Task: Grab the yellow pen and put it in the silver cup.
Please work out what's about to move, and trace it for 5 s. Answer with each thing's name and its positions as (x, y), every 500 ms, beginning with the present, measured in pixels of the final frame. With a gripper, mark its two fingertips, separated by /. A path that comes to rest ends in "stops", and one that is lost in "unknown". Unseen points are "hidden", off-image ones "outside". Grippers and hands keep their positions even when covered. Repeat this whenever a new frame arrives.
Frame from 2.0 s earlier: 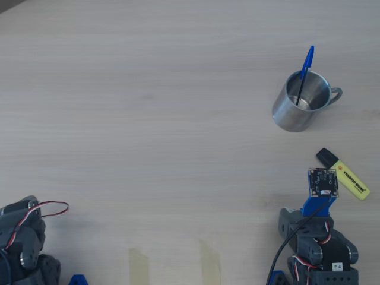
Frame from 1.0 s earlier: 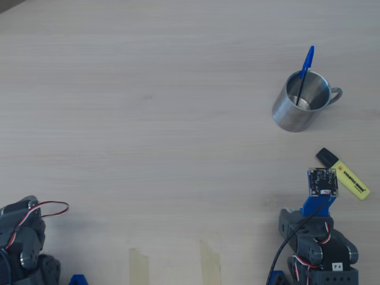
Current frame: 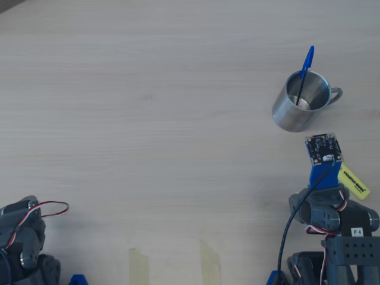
gripper: (296, 185)/(320, 203) (319, 174)/(346, 191) (317, 170)/(346, 182) (322, 179)/(351, 191) (330, 193)/(356, 208) (343, 179)/(370, 195) (343, 165)/(372, 176) (319, 166)/(347, 173) (313, 173)/(340, 179) (319, 185)/(346, 193) (323, 190)/(350, 200)

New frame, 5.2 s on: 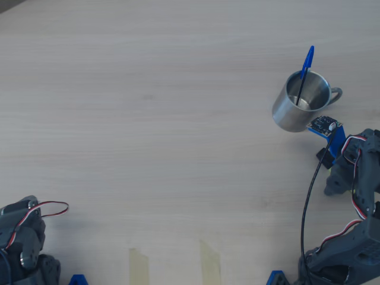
yellow highlighter pen: (339, 176) (337, 177) (330, 179) (330, 179) (327, 181) (327, 179) (328, 178) (329, 177) (329, 169) (325, 151) (310, 127)
gripper: (323, 190)/(350, 201) (325, 189)/(340, 195) (325, 188)/(335, 192) (325, 188)/(335, 192) (324, 185)/(334, 189) (324, 181)/(334, 185) (325, 179)/(336, 183) (326, 179)/(334, 183) (329, 172)/(338, 176) (329, 153)/(338, 157) (308, 133)/(317, 138)

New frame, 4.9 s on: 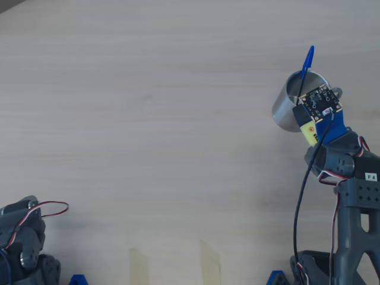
yellow highlighter pen: (312, 133) (305, 105) (303, 75) (309, 64) (317, 56) (321, 54) (314, 54) (304, 56) (299, 48) (302, 51) (305, 54)
gripper: (313, 137)/(322, 141) (301, 109)/(309, 114) (297, 83)/(304, 88) (302, 64)/(307, 69) (308, 58)/(313, 61) (314, 56)/(319, 59) (305, 55)/(311, 58) (297, 57)/(302, 59) (291, 48)/(296, 51) (296, 49)/(301, 51) (292, 54)/(297, 57)

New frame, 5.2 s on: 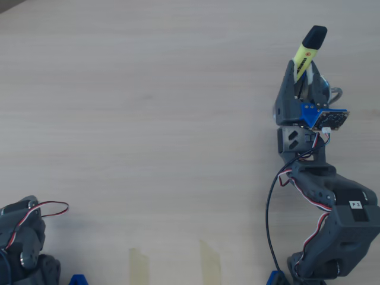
yellow highlighter pen: (306, 55) (303, 55) (315, 56) (330, 57) (332, 58) (330, 60) (329, 61) (330, 64) (332, 69) (329, 71) (322, 71)
gripper: (299, 55)/(303, 58) (296, 55)/(301, 58) (308, 55)/(312, 58) (326, 57)/(330, 60) (325, 57)/(329, 61) (322, 61)/(326, 65) (322, 61)/(327, 65) (325, 63)/(329, 67) (326, 69)/(330, 73) (322, 72)/(327, 76) (315, 72)/(320, 76)

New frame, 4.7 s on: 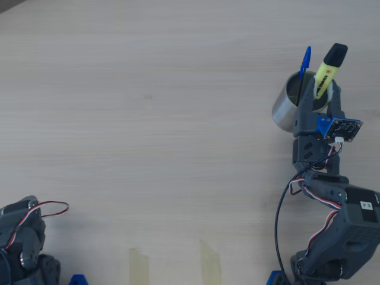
yellow highlighter pen: (328, 71) (322, 73) (322, 75) (318, 79) (310, 88) (306, 91) stops
gripper: (320, 72)/(325, 76) (315, 75)/(320, 79) (315, 76)/(320, 80) (315, 76)/(320, 80) (311, 76)/(323, 85) (311, 77)/(329, 91) (306, 76)/(324, 88) (301, 72)/(320, 87) (300, 87)/(320, 101) (305, 107)/(321, 124) (307, 124)/(322, 142)

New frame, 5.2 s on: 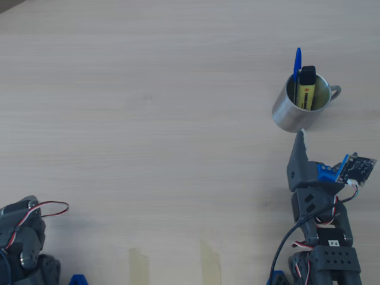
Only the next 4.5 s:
gripper: (307, 126)/(322, 145) (302, 143)/(318, 164) (298, 160)/(315, 185) (295, 180)/(313, 207) (292, 194)/(312, 222) (288, 200)/(305, 223) (287, 201)/(302, 218) (284, 202)/(289, 207) (284, 203)/(284, 203) (285, 203)/(285, 203)

